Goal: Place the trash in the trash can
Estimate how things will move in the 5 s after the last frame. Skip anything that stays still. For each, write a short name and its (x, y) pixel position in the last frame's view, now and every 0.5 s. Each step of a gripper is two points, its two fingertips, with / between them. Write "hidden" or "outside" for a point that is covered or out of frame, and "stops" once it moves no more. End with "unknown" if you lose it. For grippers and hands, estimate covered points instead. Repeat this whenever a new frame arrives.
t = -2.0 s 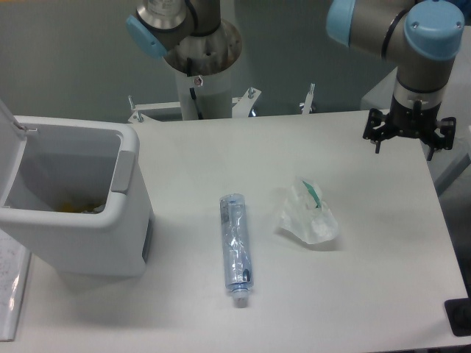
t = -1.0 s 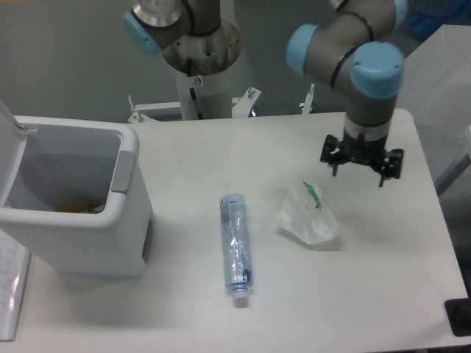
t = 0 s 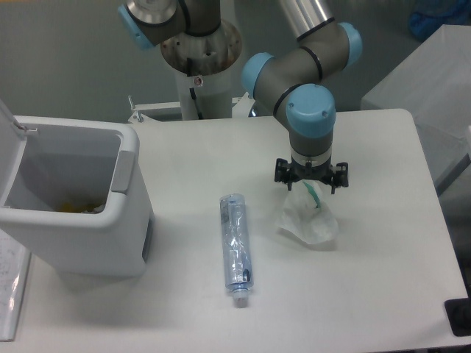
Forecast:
crumpled white plastic wrapper: (308, 214) (305, 218) (302, 223) (304, 225) (307, 227) (285, 223) (223, 183) (146, 155) (98, 173) (83, 190) (79, 198)
gripper: (331, 190)/(291, 188) (333, 187)/(294, 186) (305, 196)/(305, 196) (315, 203)/(315, 203) (321, 206)/(321, 206) (295, 211)/(295, 211) (232, 178)/(232, 178) (149, 149)/(149, 149) (121, 168)/(120, 167) (128, 187)/(80, 161) (133, 183)/(80, 155)

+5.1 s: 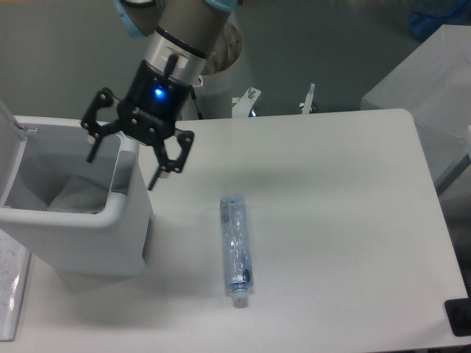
clear plastic bottle: (236, 249) (236, 249) (236, 249) (236, 249) (236, 249) (230, 247) (223, 245) (216, 243) (213, 227) (203, 206) (145, 190)
gripper: (147, 184)/(93, 158) (245, 213)/(192, 208) (297, 281)/(251, 286) (293, 292)/(253, 297) (262, 299)/(223, 301) (242, 292)/(214, 290) (224, 292)/(224, 292) (216, 290)/(216, 290) (210, 276)/(210, 276) (240, 230)/(240, 230) (176, 212)/(176, 212)

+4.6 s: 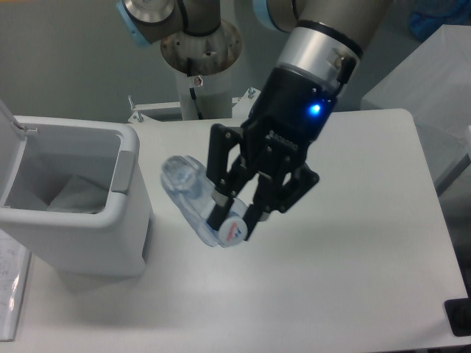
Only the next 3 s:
clear plastic bottle: (200, 201) (129, 187) (77, 169) (52, 160) (76, 180) (102, 189) (107, 180)
gripper: (231, 231)/(231, 231) (160, 210)/(160, 210) (60, 214)/(60, 214) (10, 164)/(1, 157) (55, 178)/outside (255, 185)/(195, 158) (384, 196)/(327, 191)

